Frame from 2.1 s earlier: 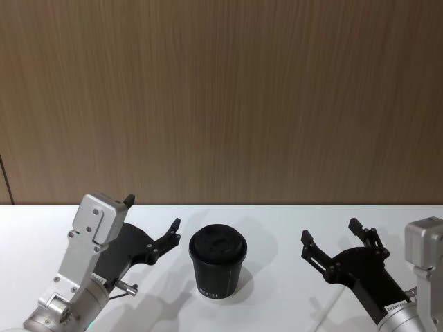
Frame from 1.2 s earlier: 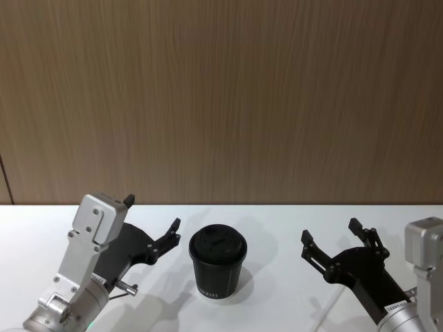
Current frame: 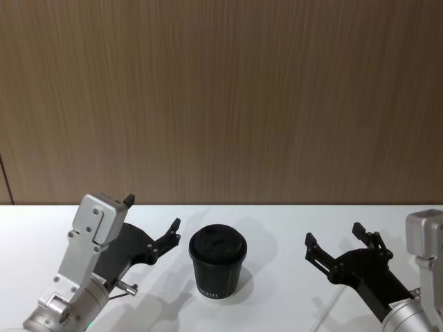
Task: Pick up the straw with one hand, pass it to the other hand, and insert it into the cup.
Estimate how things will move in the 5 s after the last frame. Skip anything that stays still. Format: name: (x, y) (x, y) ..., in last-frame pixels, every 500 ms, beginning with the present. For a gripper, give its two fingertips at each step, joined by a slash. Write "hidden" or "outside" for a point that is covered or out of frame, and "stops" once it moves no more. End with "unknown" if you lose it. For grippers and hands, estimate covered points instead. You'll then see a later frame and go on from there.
right gripper: (309, 235)/(356, 225) (309, 251)/(355, 244) (310, 270)/(355, 264) (310, 290)/(355, 285) (311, 310)/(356, 305) (307, 317)/(352, 312) (306, 317)/(347, 312) (311, 316)/(344, 312) (314, 318)/(339, 314) (315, 319)/(336, 315) (318, 319)/(332, 316)

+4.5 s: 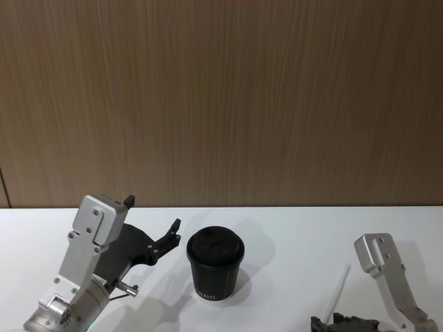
white straw: (332, 308) (323, 305) (314, 301) (316, 300) (327, 290) (341, 259) (341, 227) (329, 212) (315, 201) (300, 190) (285, 192)
left gripper: (132, 197)/(178, 221) (132, 197)/(178, 221) (132, 197)/(178, 221) (132, 196)/(178, 220) (132, 196)/(178, 220) (132, 196)/(178, 220) (132, 196)/(178, 219) (140, 189)/(187, 214) (150, 182)/(198, 208) (161, 174)/(209, 202) (175, 171)/(221, 198)
right gripper: (315, 319)/(336, 315) (318, 319)/(332, 316) (322, 319)/(327, 317) (325, 318)/(330, 317) (336, 308)/(341, 307) (347, 275)/(352, 275) (348, 248)/(353, 246) (337, 235)/(343, 233) (324, 226)/(329, 223) (311, 218)/(316, 213) (298, 223)/(304, 218)

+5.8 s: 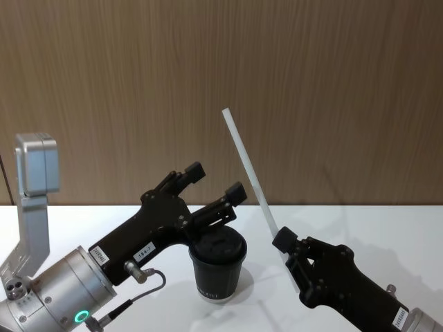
white straw: (262, 202) (258, 205) (257, 205) (255, 207) (253, 209) (253, 209) (253, 209) (253, 212) (251, 214) (238, 206) (214, 191)
left gripper: (200, 169)/(241, 190) (212, 170)/(250, 190) (215, 169)/(251, 187) (219, 169)/(255, 187) (228, 164)/(264, 181) (229, 162)/(261, 174) (229, 161)/(245, 168) (230, 166)/(240, 169) (232, 172)/(239, 173) (224, 169)/(231, 170) (201, 156)/(208, 159)
right gripper: (279, 239)/(284, 232) (276, 242)/(281, 236) (274, 243)/(280, 237) (272, 246)/(278, 240) (271, 248)/(277, 241) (271, 248)/(277, 241) (271, 248)/(277, 241) (269, 249)/(277, 240) (263, 251)/(277, 236) (255, 255)/(278, 230) (254, 258)/(280, 229)

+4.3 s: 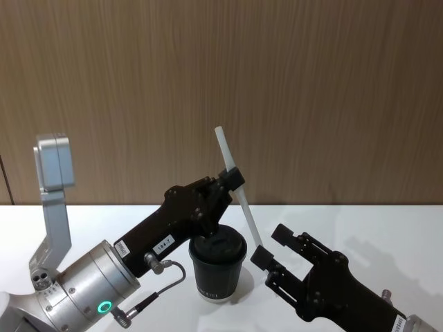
white straw: (248, 212) (224, 197) (200, 183) (179, 169) (173, 162) (183, 161) (197, 166) (205, 169) (209, 171) (211, 175) (211, 197)
left gripper: (233, 174)/(239, 175) (210, 161)/(217, 163) (188, 149)/(195, 152) (168, 139)/(175, 141) (163, 134)/(170, 136) (174, 135)/(180, 137) (190, 139)/(195, 141) (198, 142)/(203, 144) (203, 145)/(208, 146) (206, 148)/(211, 150) (206, 151)/(218, 158)

